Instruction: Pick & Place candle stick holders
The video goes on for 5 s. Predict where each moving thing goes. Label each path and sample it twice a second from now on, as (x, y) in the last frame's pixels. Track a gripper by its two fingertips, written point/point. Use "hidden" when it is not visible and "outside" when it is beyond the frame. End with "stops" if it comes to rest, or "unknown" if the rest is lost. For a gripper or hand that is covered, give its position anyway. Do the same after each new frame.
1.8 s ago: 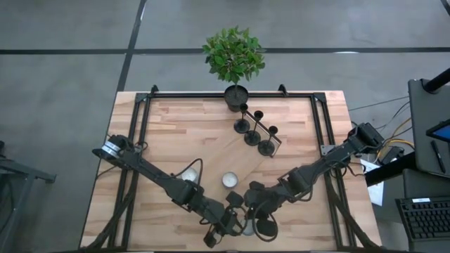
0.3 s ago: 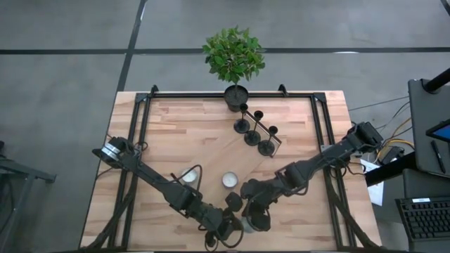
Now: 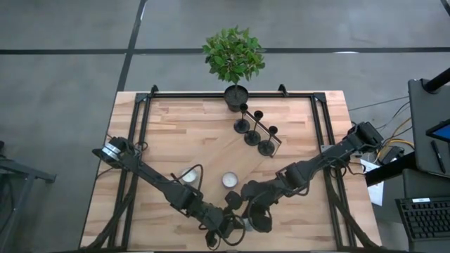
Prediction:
white candle in gray cup: (248, 223) (245, 223) (231, 199) (220, 193) (208, 188) (204, 186) (203, 187) hidden (202, 189) stops
robot's left gripper: (242, 226)/(242, 226) (238, 227)/(238, 227) (229, 205)/(229, 205) (210, 195)/(210, 195) (205, 196)/(205, 196) (202, 195)/(202, 195) (201, 196)/(201, 196) (200, 192)/(199, 197) (203, 201)/(202, 205) (200, 212)/(200, 216) (201, 211)/(200, 215)
robot's right gripper: (243, 218)/(243, 218) (242, 220)/(242, 219) (251, 213)/(250, 210) (256, 216)/(255, 213) (255, 217)/(254, 213) (254, 216)/(254, 213) (254, 216)/(254, 213) (254, 214)/(253, 212) (247, 182)/(247, 180) (243, 170)/(243, 170) (235, 174)/(235, 173)

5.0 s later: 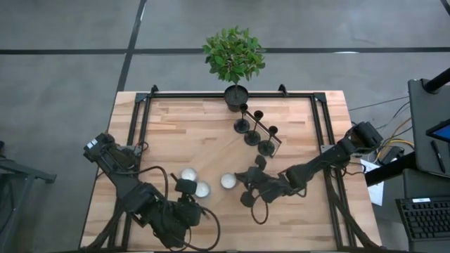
white candle in gray cup: (229, 181) (219, 188) stops
robot's left gripper: (201, 211)/(200, 215) (200, 213)/(199, 217) (200, 212)/(199, 216) (206, 201)/(206, 204) (205, 200)/(205, 200) (179, 169)/(179, 169) (166, 163)/(166, 163) (166, 165)/(166, 165) (172, 161)/(172, 161) stops
robot's right gripper: (235, 174)/(235, 173) (225, 179)/(225, 179) (223, 180)/(223, 180) (236, 177)/(236, 177) (260, 184)/(260, 184) (278, 181)/(278, 181) (286, 170)/(286, 170) stops

